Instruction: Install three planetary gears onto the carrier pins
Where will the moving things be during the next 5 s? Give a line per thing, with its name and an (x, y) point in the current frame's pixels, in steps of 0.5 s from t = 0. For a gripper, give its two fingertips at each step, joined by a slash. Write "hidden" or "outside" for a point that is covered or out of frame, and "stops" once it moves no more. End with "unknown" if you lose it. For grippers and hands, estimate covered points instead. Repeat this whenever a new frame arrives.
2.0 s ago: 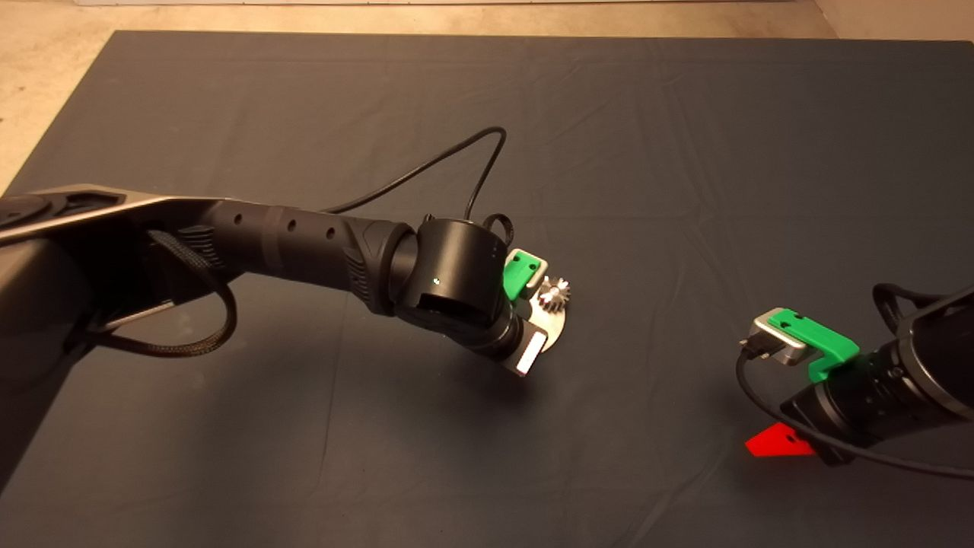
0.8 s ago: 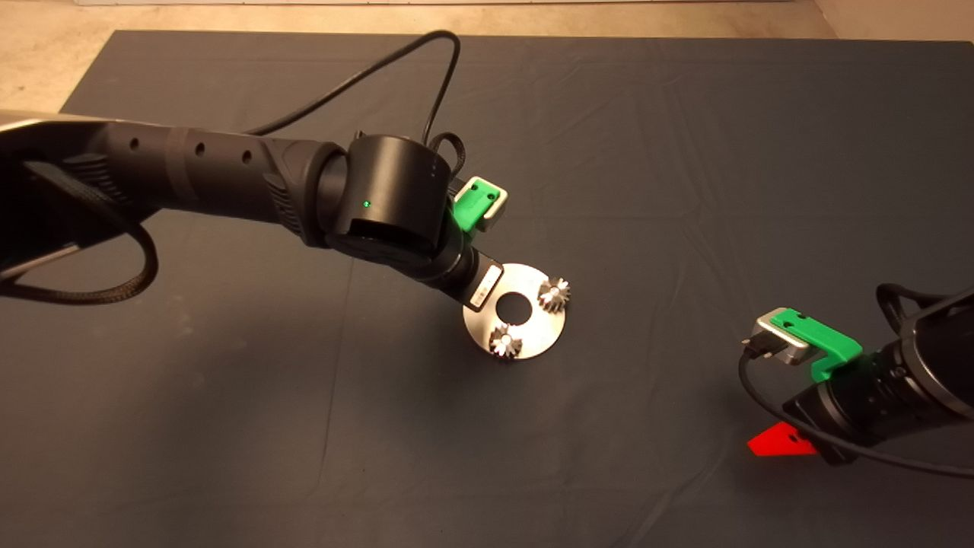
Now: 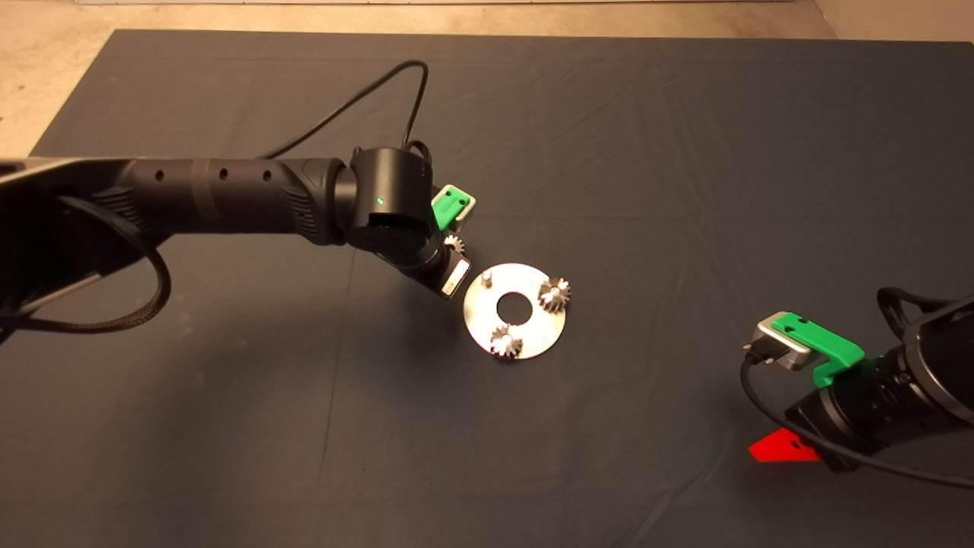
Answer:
robot's left gripper: (419, 267)/(448, 283) (418, 265)/(446, 280) (423, 260)/(451, 275) (434, 253)/(462, 267) (436, 252)/(460, 264) (440, 253)/(460, 263) (442, 254)/(459, 262) (443, 254)/(458, 261) (445, 255)/(457, 261) (432, 265)/(443, 271) (433, 241)/(445, 248)

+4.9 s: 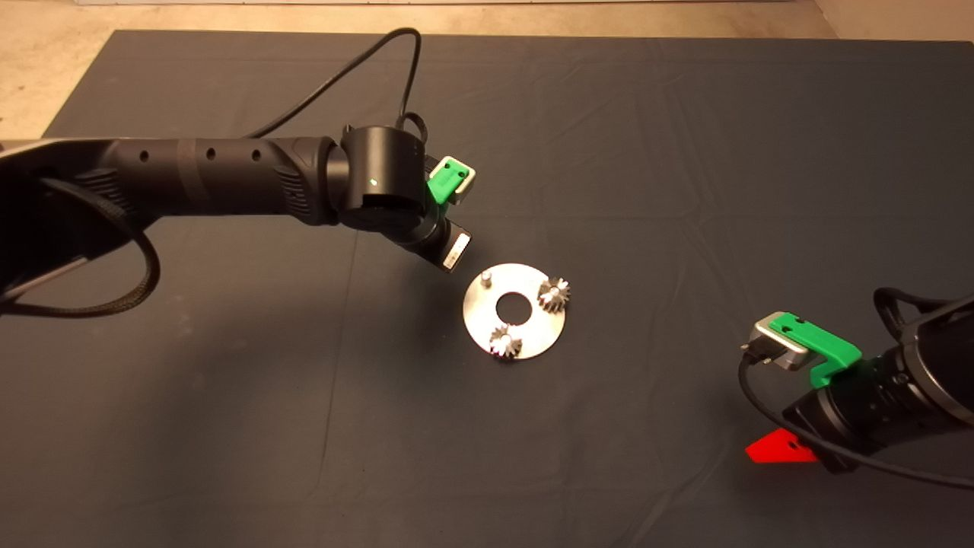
robot's left gripper: (430, 242)/(443, 249) (446, 243)/(459, 249) (466, 249)/(479, 255) (465, 254)/(479, 260) (469, 270)/(482, 276) (476, 287)/(488, 292) (476, 286)/(488, 291) (479, 278)/(491, 284) (482, 276)/(494, 281) (501, 276)/(513, 282) (497, 274)/(509, 280)

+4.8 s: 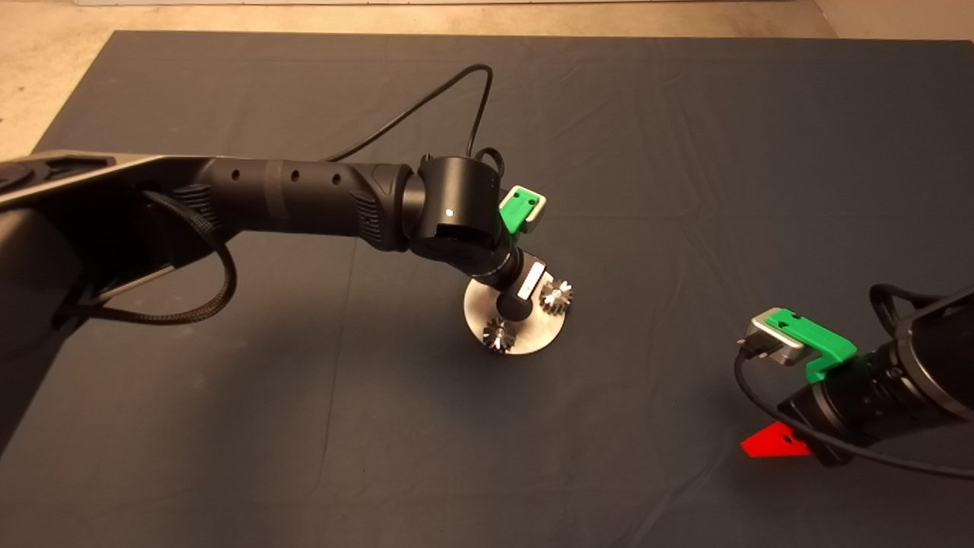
robot's left gripper: (500, 275)/(512, 281) (489, 271)/(500, 277) (484, 268)/(496, 274) (484, 266)/(495, 271) (484, 265)/(495, 270) (487, 263)/(499, 268) (488, 261)/(499, 267) (489, 262)/(500, 268) (485, 262)/(496, 269) (482, 260)/(498, 270) (478, 258)/(501, 272)

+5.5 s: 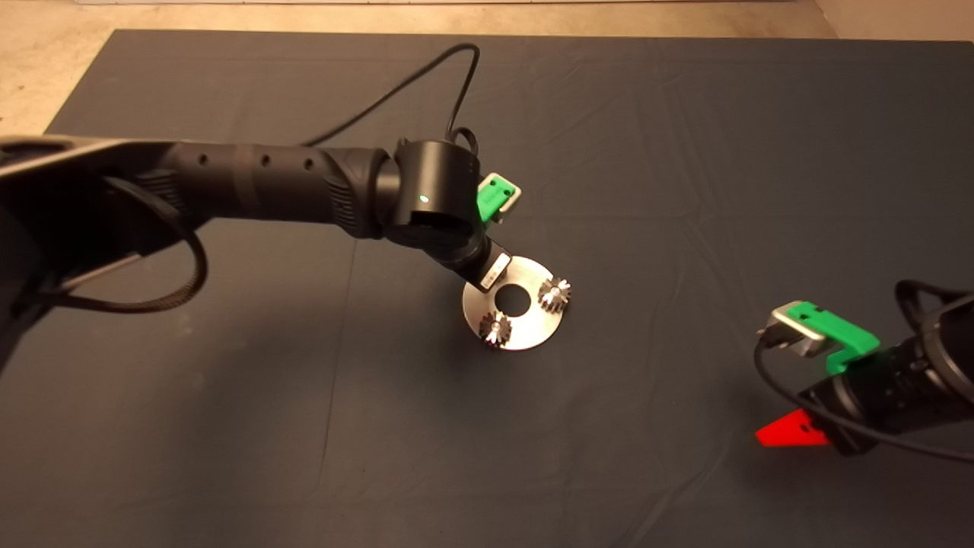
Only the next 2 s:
robot's left gripper: (458, 254)/(482, 270) (324, 334)/(357, 344) (321, 392)/(358, 397) (325, 401)/(363, 405) (307, 405)/(345, 407)
robot's right gripper: (764, 435)/(800, 415) (723, 420)/(759, 398) (683, 451)/(721, 428) (684, 445)/(724, 426) (679, 456)/(721, 437)

